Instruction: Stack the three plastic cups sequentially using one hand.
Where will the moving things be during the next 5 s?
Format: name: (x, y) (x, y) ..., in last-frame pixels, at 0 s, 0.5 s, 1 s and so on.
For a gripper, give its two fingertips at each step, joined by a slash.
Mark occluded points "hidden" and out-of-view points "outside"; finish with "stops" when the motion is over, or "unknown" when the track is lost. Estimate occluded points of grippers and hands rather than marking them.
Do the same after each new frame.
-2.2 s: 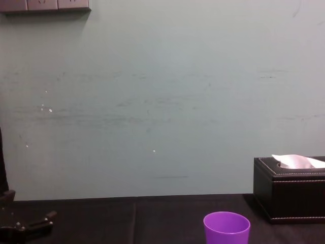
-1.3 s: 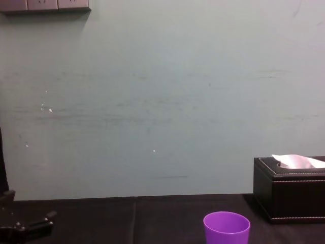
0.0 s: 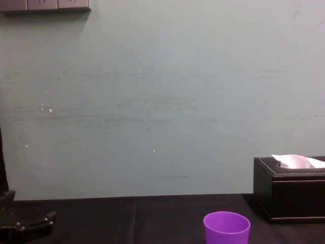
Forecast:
yellow-green plastic cup: hidden hidden (324, 243) (310, 211) (280, 182) (250, 177) (236, 182) (232, 191) (228, 203) (227, 226) (227, 236)
right gripper: outside outside outside (291, 212)/(320, 193) (259, 182)/(289, 166) (229, 176)/(257, 161) (215, 181)/(242, 167) (211, 191)/(238, 175) (208, 199)/(235, 182) (206, 202)/(238, 182) (222, 208)/(254, 185)

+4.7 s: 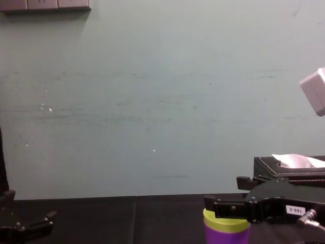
right gripper: (206, 203)/(239, 182) (233, 211)/(264, 187) (261, 219)/(289, 192) outside outside outside outside outside outside outside outside

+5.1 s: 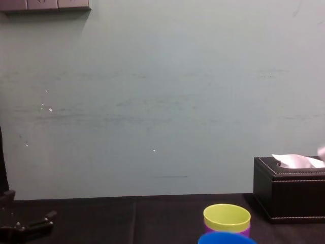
blue plastic cup: (226, 243) (228, 192) (231, 158) (228, 172) (229, 184) (231, 190) (230, 200) (228, 214) (227, 229) stops
right gripper: outside (200, 198)/(231, 180) (207, 161)/(235, 149) (206, 175)/(233, 162) (207, 187)/(233, 173) (207, 193)/(235, 179) (221, 191)/(251, 178) (243, 185)/(277, 175) (265, 179)/(304, 171) (273, 185)/(311, 178) (281, 192)/(319, 185)

